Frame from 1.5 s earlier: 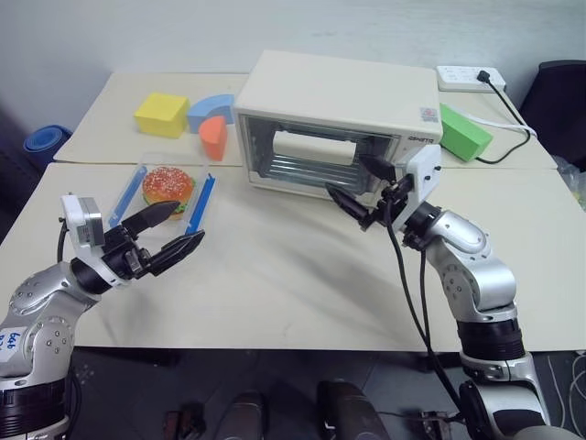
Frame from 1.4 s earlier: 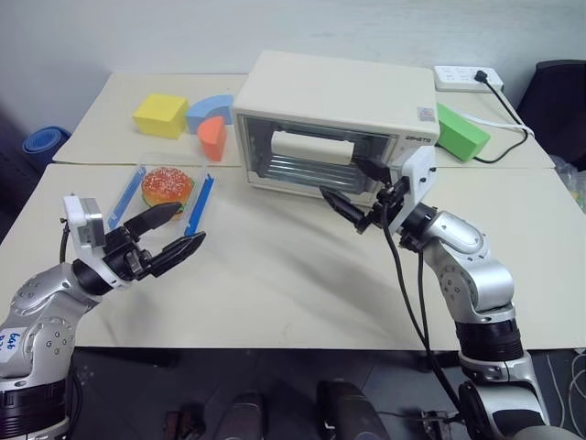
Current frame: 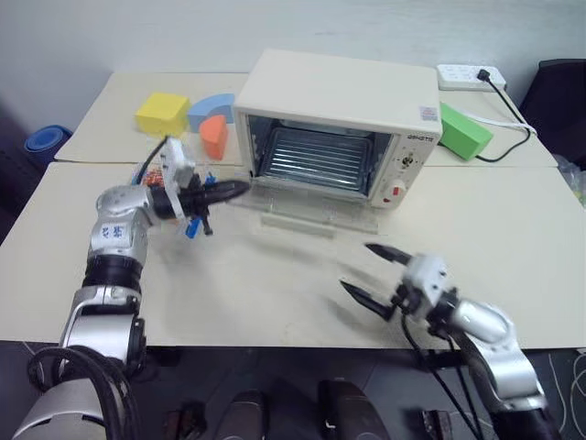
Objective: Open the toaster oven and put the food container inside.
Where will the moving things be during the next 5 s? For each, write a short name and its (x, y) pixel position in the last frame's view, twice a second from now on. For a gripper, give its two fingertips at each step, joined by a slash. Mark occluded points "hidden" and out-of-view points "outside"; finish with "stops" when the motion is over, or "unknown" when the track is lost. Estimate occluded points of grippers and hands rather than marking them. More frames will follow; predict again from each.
glass toaster oven door: (305, 203) (298, 222) (299, 225) (302, 227) (305, 227) (307, 228) (309, 228) (309, 228) (306, 227) stops
clear food container with blue clips: (162, 201) (159, 202) (161, 203) (166, 202) (168, 201) (175, 201) (184, 202) (227, 200) (295, 210) (308, 205) (304, 204)
toy hamburger: (168, 190) (165, 191) (168, 192) (173, 190) (176, 189) (186, 192) (199, 197) (245, 200) (307, 211) (320, 202) (318, 201)
left gripper: (248, 184)/(249, 188) (209, 212)/(223, 227) (162, 216)/(193, 246) (130, 220)/(148, 241) (144, 223)/(137, 236) (156, 211)/(148, 225) (151, 198)/(145, 211) (188, 180)/(182, 192) (257, 182)/(254, 192) (263, 172)/(259, 180) (225, 186)/(220, 192)
right gripper: (340, 280)/(364, 244) (371, 276)/(398, 241) (385, 256)/(412, 220) (370, 263)/(392, 222) (358, 268)/(379, 224) (365, 279)/(388, 236) (372, 284)/(397, 242) (384, 288)/(412, 250) (388, 290)/(422, 254) (385, 287)/(421, 253) (382, 284)/(412, 254)

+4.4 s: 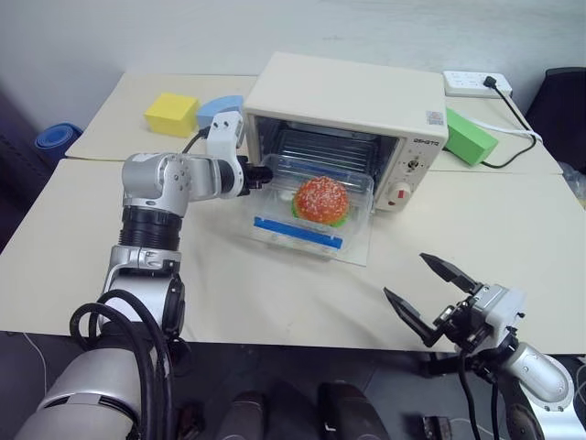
clear food container with blue clips: (309, 205) (301, 204) (313, 204) (320, 186) (321, 158) (321, 156) (318, 156) (316, 155) stops
toy hamburger: (321, 203) (316, 201) (327, 203) (331, 192) (334, 158) (334, 152) (332, 151) (330, 149) (331, 150) (325, 149) (327, 149)
left gripper: (273, 172)/(269, 181) (223, 172)/(216, 179) (233, 240)/(233, 243) (277, 213)/(277, 216) (286, 185)/(287, 189) (256, 190)/(261, 205) (220, 205)/(228, 234) (188, 214)/(201, 249) (175, 187)/(194, 216) (175, 221)/(194, 258) (179, 214)/(199, 251)
right gripper: (384, 288)/(419, 254) (392, 285)/(428, 249) (344, 280)/(349, 271) (330, 234)/(331, 231) (342, 193)/(345, 191) (349, 210)/(351, 207) (357, 235)/(359, 233) (363, 247)/(365, 244) (401, 148)/(406, 144) (378, 261)/(389, 244) (362, 250)/(367, 242)

